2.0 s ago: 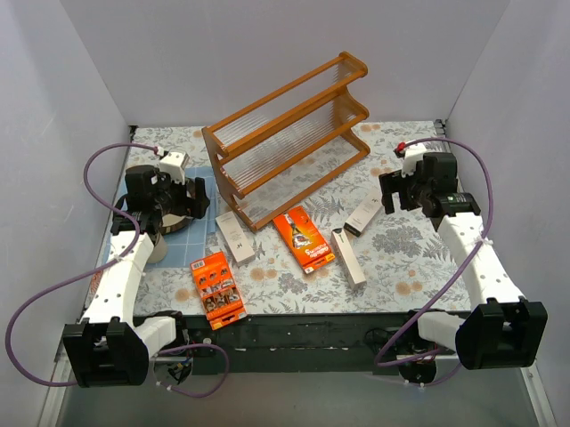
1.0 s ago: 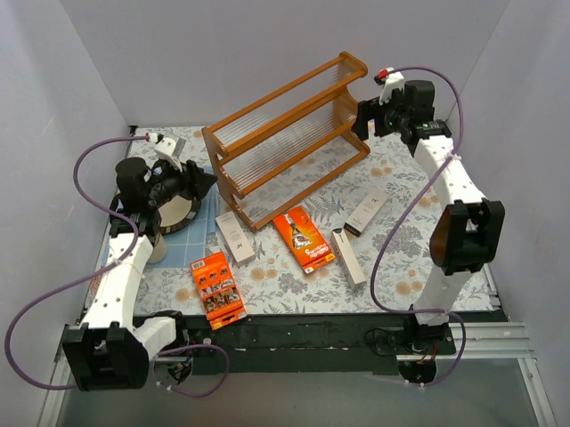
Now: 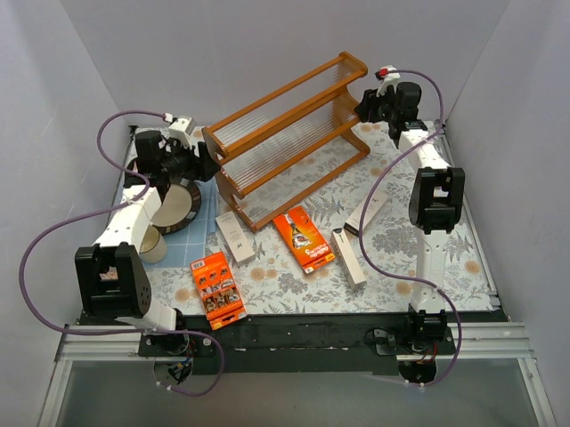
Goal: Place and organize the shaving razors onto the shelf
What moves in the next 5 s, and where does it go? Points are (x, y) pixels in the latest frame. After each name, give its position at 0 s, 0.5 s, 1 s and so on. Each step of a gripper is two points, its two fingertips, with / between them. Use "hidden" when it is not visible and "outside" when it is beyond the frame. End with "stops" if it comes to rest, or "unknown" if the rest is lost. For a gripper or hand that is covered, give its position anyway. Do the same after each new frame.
wooden shelf rack: (287, 140) (295, 141) (312, 138) (316, 138) stops
slim white razor box: (348, 258) (348, 258) (348, 258) (348, 258) (348, 258) (364, 255) (391, 250) (407, 246) stops
robot's left gripper: (204, 162)/(220, 166) (213, 153)/(228, 157) (230, 131)/(243, 135) (223, 133)/(241, 136) (204, 165)/(228, 165) (227, 216)/(246, 210) (248, 217)/(266, 212) (261, 221)/(278, 216) (265, 225)/(282, 223) (269, 229)/(284, 225) (279, 240)/(294, 236)
robot's right gripper: (355, 109)/(366, 106) (369, 119)/(371, 118) (389, 137)/(395, 135) (389, 148)/(403, 145) (391, 179)/(407, 170) (330, 258)/(334, 246) (371, 242)/(382, 236) (332, 244)/(341, 238) (325, 252)/(334, 251) (325, 251)/(333, 253) (323, 254)/(330, 257)

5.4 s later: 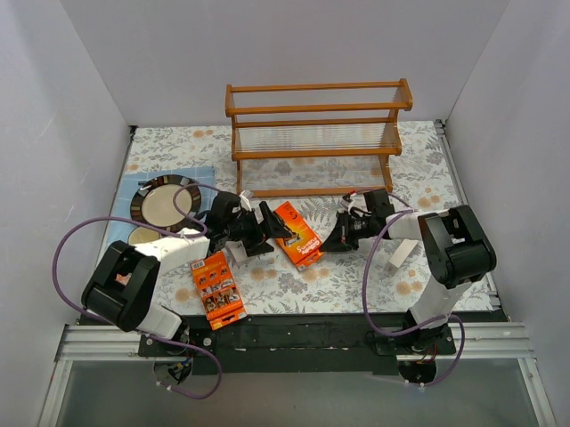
orange razor pack: (297, 235) (298, 234) (305, 231) (311, 223) (322, 199) (343, 180) (378, 152) (373, 144) (361, 141) (361, 138) (361, 135)
robot's left gripper: (274, 249)/(291, 235) (286, 256)/(301, 237) (296, 248)/(301, 242) (301, 239)/(305, 235) (312, 217)/(316, 214) (328, 201)/(332, 199) (336, 171)/(345, 167) (323, 191)/(333, 186) (316, 197)/(327, 195) (312, 200)/(324, 199) (310, 203)/(322, 203)
robot's right gripper: (320, 249)/(320, 249) (320, 246)/(320, 246) (324, 250)/(324, 250) (329, 245)/(329, 245) (342, 225)/(342, 225) (361, 211)/(361, 211) (392, 175)/(392, 175) (394, 161)/(394, 161) (373, 159)/(373, 159) (377, 154)/(377, 154) (376, 153)/(376, 153)

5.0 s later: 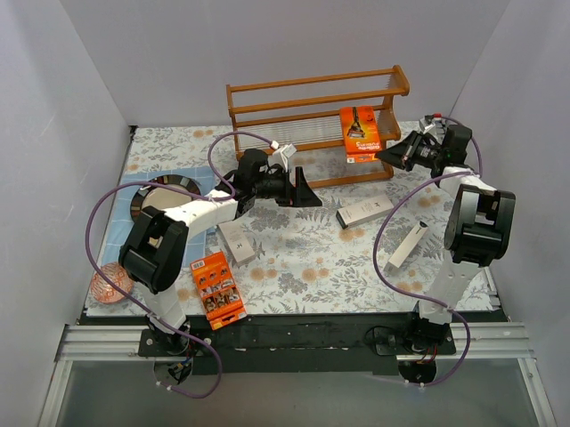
orange razor pack: (361, 134) (363, 129) (366, 121) stops
orange razor pack: (218, 290) (218, 290) (218, 290) (218, 290) (218, 290) (218, 290) (218, 290) (241, 277) (279, 256) stops
slim white razor box: (235, 238) (235, 238) (235, 238) (235, 238) (235, 238) (235, 238) (235, 238) (242, 230) (253, 216) stops
cream mug: hidden hidden hidden hidden (149, 246) (149, 246) (149, 246) (162, 251) (184, 261) (185, 270) (185, 270)
robot's left gripper: (310, 203)/(322, 203) (305, 209)/(318, 211) (304, 209)/(317, 211) (296, 211)/(310, 213) (265, 201)/(283, 202) (199, 235)/(223, 224) (186, 281)/(204, 264) (213, 279)/(227, 264) (257, 254)/(270, 241) (247, 247)/(265, 236) (198, 226)/(227, 232)
robot's right gripper: (376, 154)/(376, 154) (380, 145)/(380, 145) (380, 142)/(380, 142) (389, 137)/(391, 140) (389, 153)/(395, 161) (315, 226)/(326, 221) (261, 271)/(270, 262) (253, 272)/(263, 265) (284, 252)/(295, 241) (298, 254)/(306, 237) (299, 253)/(307, 235)

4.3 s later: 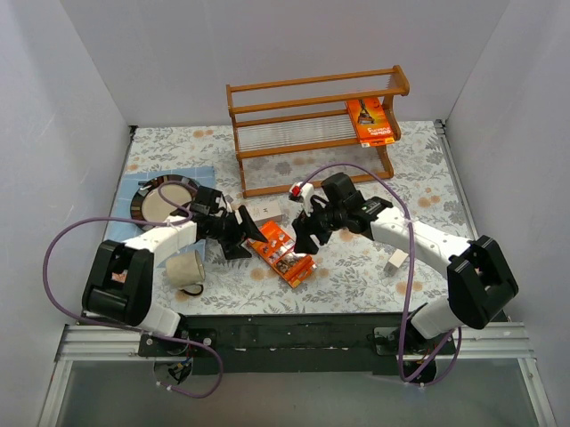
cream mug: (185, 270) (185, 270) (185, 270) (182, 271) (175, 272) (174, 274) (188, 261) (183, 251) (179, 247) (186, 243) (189, 241)
robot's left gripper: (252, 255)/(267, 241) (225, 219)/(250, 219) (177, 236)/(205, 247) (177, 249)/(197, 264) (175, 252)/(183, 260) (169, 255)/(171, 258) (182, 241)/(184, 242) (164, 238)/(166, 238) (161, 233)/(163, 233) (172, 228)/(174, 228) (172, 233)/(174, 233)
robot's right gripper: (294, 250)/(303, 234) (299, 253)/(307, 236) (298, 252)/(307, 234) (301, 245)/(310, 228) (302, 243)/(311, 227) (302, 247)/(311, 231) stops

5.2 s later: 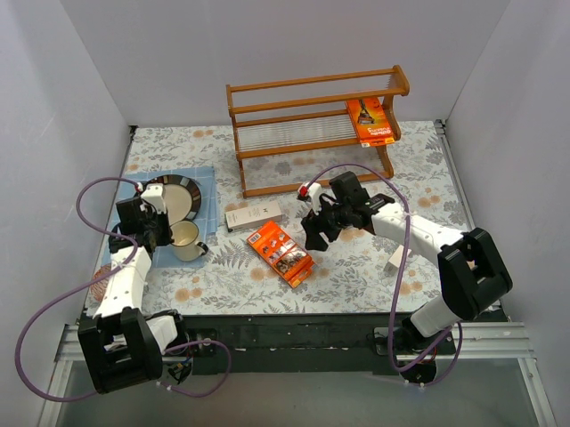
cream mug: (187, 241) (180, 240) (178, 242) stops
robot's left gripper: (169, 232)/(171, 232) (161, 231)/(163, 231) (155, 235)/(162, 234) (127, 208)/(156, 203) (189, 205)/(209, 207) (194, 206)/(212, 208) (193, 205)/(212, 208) (193, 205)/(212, 207) (226, 223)/(230, 224) (257, 261)/(258, 261) (258, 270)/(259, 269)
robot's right gripper: (306, 247)/(315, 231) (307, 247)/(317, 232) (307, 247)/(316, 232) (308, 248)/(317, 233) (316, 257)/(327, 249) (312, 262)/(320, 258) (312, 273)/(317, 272) (306, 268)/(312, 269) (309, 253)/(317, 250) (308, 252)/(315, 249) (299, 258)/(305, 256)

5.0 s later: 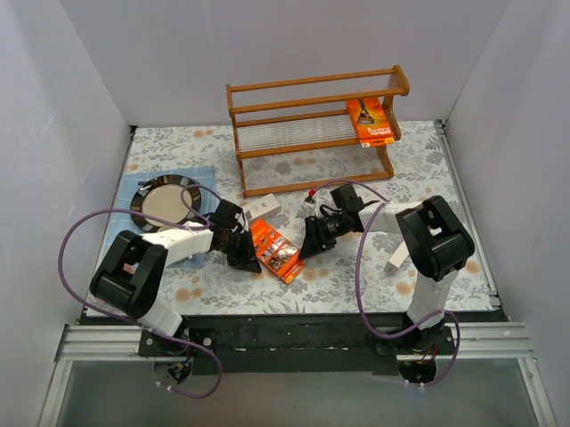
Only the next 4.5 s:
orange razor pack: (275, 251) (279, 246) (280, 245) (280, 244) (281, 239) (294, 226) (296, 221) (285, 226) (278, 231) (286, 231)
robot's left gripper: (259, 270)/(261, 270) (267, 266)/(269, 266) (268, 266)/(269, 266) (268, 266)/(270, 266) (253, 254)/(259, 252) (257, 246)/(271, 238) (279, 224)/(293, 210) (279, 234)/(294, 219) (276, 231)/(281, 227) (279, 230)/(282, 227)
robot's right gripper: (299, 258)/(305, 256) (302, 260)/(307, 259) (303, 264)/(311, 263) (301, 267)/(306, 267) (311, 258)/(311, 258) (329, 236)/(329, 236) (320, 239)/(320, 239) (302, 248)/(302, 248) (296, 253)/(299, 245) (321, 231)/(333, 221)

